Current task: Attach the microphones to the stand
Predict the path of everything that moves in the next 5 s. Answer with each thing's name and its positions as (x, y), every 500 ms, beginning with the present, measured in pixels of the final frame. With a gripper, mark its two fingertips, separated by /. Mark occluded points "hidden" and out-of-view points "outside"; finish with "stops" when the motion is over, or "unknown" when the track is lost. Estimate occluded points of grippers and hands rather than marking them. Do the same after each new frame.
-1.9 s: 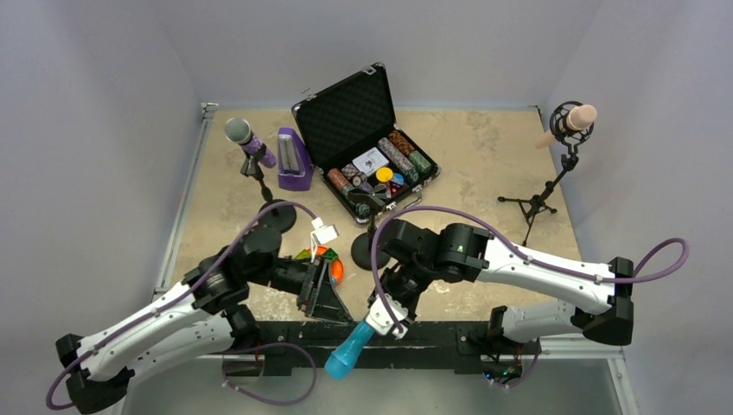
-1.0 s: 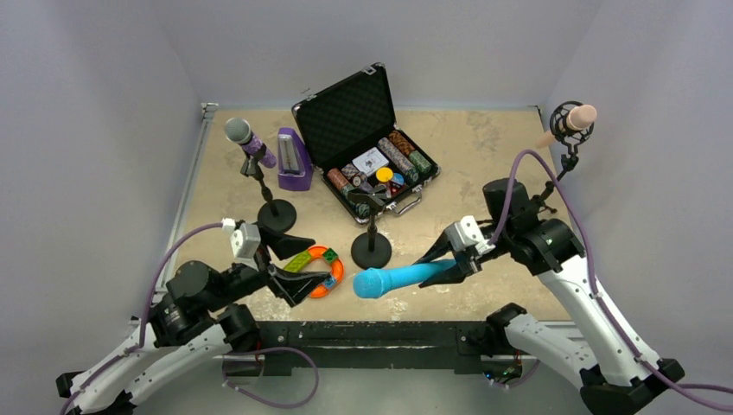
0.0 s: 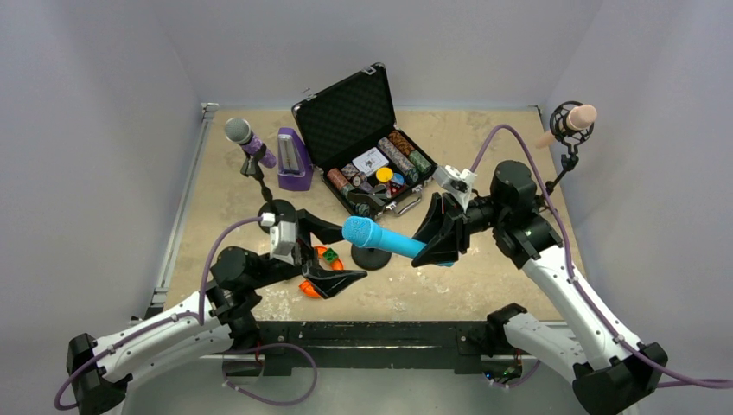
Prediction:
blue microphone: (396, 242) (392, 243) (388, 243) (387, 245) (386, 248) (387, 246) (384, 245) (362, 243) (320, 239) (318, 221) (334, 200)
robot's left gripper: (359, 232)/(366, 271) (360, 229)/(367, 270) (368, 223)/(375, 265) (385, 220)/(390, 263) (381, 218)/(384, 254) (378, 223)/(381, 256) (384, 232)/(385, 251) (364, 239)/(365, 258) (312, 233)/(319, 248) (318, 206)/(328, 221) (331, 183)/(341, 197)
robot's right gripper: (411, 261)/(405, 250) (408, 261)/(401, 251) (405, 261)/(398, 251) (401, 263)/(394, 254) (403, 266)/(396, 257) (406, 266)/(398, 256) (405, 264)/(397, 255) (412, 259)/(390, 227) (396, 231)/(391, 190) (382, 215)/(378, 179) (374, 213)/(370, 185)

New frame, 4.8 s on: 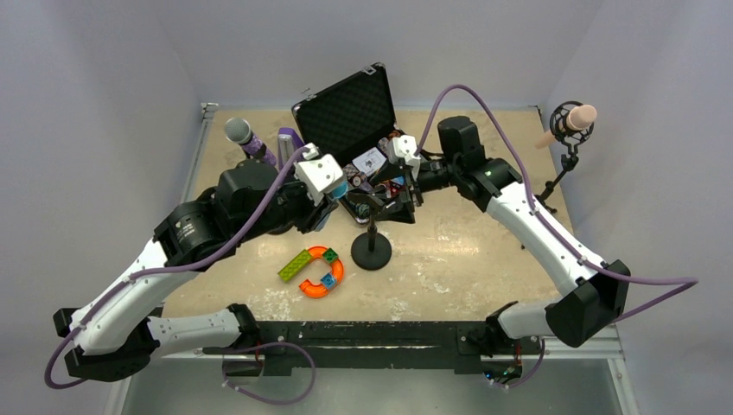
blue microphone: (330, 204) (342, 191) (355, 183) (361, 183) (359, 186) (359, 187) (359, 187) (359, 187) (358, 188) (365, 184) (388, 158)
black round-base microphone stand: (370, 232) (368, 232) (368, 233) (370, 235) (371, 236) (371, 236) (371, 236) (371, 236) (373, 240) (382, 239) (402, 218)
robot's left gripper: (327, 188)/(337, 203) (340, 172)/(351, 186) (358, 171)/(368, 185) (359, 173)/(370, 185) (342, 174)/(368, 197) (306, 201)/(333, 226) (290, 236)/(316, 255) (288, 242)/(314, 258) stops
robot's right gripper: (375, 217)/(371, 182) (373, 205)/(371, 194) (373, 208)/(371, 196) (375, 222)/(369, 191) (379, 227)/(373, 192) (389, 235)/(385, 202) (382, 236)/(377, 203) (369, 236)/(364, 212) (366, 230)/(366, 228) (374, 231)/(374, 228) (396, 205)/(396, 202)

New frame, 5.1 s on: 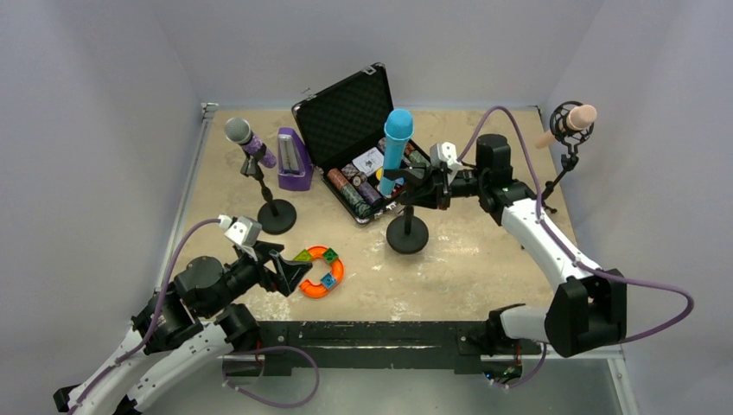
blue microphone: (394, 151) (406, 125) (409, 92) (419, 59) (448, 45) (458, 50) (468, 55) (478, 60) stops
black round-base microphone stand: (407, 213) (416, 191) (420, 162) (426, 133) (443, 116) (448, 119) (453, 121) stops
robot's right gripper: (401, 199)/(400, 197) (411, 175)/(411, 173) (414, 149)/(415, 147) (424, 114)/(425, 113) (448, 97)/(450, 96) (457, 95)/(459, 95) (457, 109)/(461, 108) (449, 111)/(468, 107) (446, 117)/(475, 112) (441, 140)/(472, 133) (440, 170)/(469, 158)

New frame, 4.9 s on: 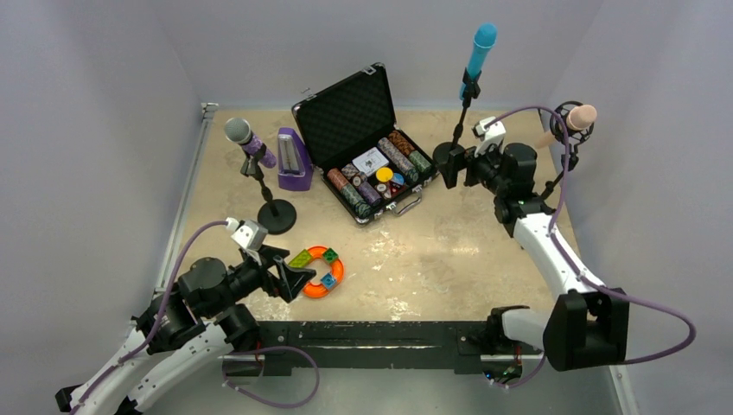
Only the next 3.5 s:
robot's left gripper: (290, 252)/(315, 270) (286, 248)/(312, 264) (283, 227)/(315, 243) (274, 211)/(309, 221) (271, 214)/(305, 225) (268, 217)/(302, 230) stops
robot's right gripper: (439, 166)/(469, 154) (447, 195)/(476, 174) (450, 216)/(478, 191) (452, 220)/(481, 195) (451, 224)/(478, 196) (450, 218)/(479, 194) stops

